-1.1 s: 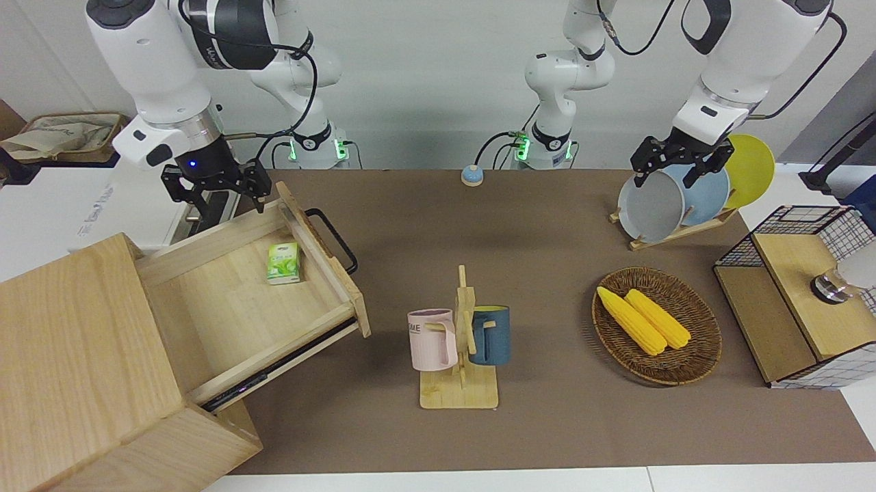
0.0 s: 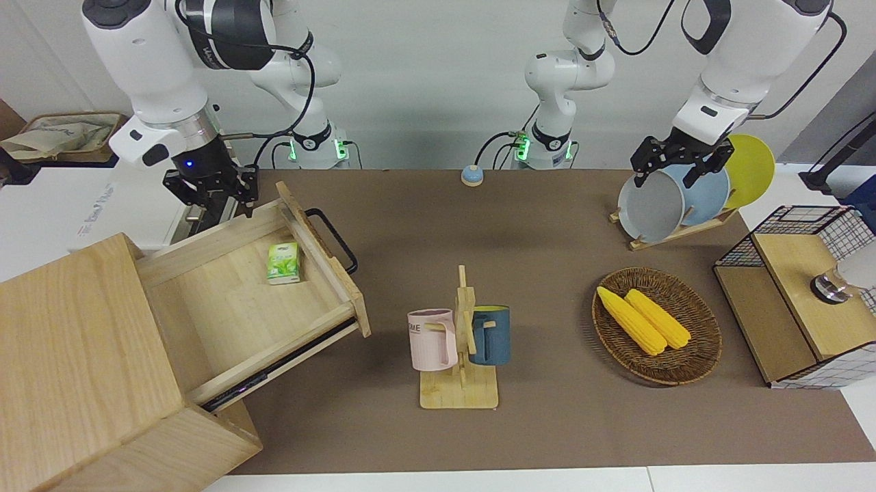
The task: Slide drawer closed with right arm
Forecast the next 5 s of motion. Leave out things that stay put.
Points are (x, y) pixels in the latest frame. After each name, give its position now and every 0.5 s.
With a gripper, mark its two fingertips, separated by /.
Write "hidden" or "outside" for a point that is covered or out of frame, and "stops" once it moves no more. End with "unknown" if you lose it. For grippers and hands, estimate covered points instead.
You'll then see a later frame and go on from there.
wooden drawer with black handle: (248, 298) (248, 298) (248, 298) (248, 298) (248, 298) (248, 298) (248, 298) (235, 305) (213, 316) (181, 331) (148, 347)
small green box: (283, 262) (283, 262) (283, 262) (283, 262) (283, 262) (283, 262) (283, 262) (270, 269) (248, 280) (214, 296) (180, 311)
robot's right gripper: (218, 215)/(249, 213) (235, 216)/(235, 216) (268, 199)/(269, 199) (350, 181)/(350, 181) (383, 192)/(383, 192) (388, 230)/(389, 230) (375, 258)/(375, 258) (359, 274)/(359, 274) (331, 286)/(331, 286) (300, 295)/(300, 295) (263, 301)/(263, 302)

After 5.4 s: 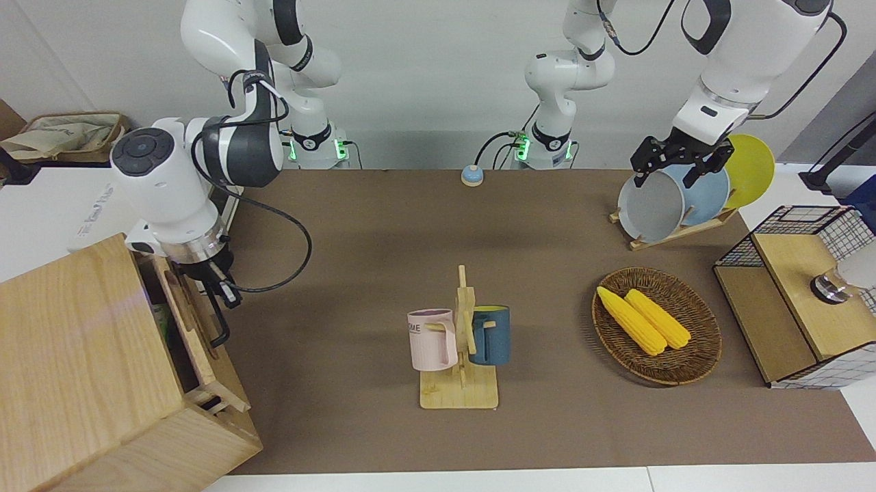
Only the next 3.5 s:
robot's right gripper: (233, 303)/(233, 303) (221, 303)/(221, 304) (223, 304)/(223, 304) (260, 299)/(260, 300) (292, 262)/(293, 262) (284, 209)/(284, 209) (272, 195)/(273, 195) (259, 209)/(285, 207)

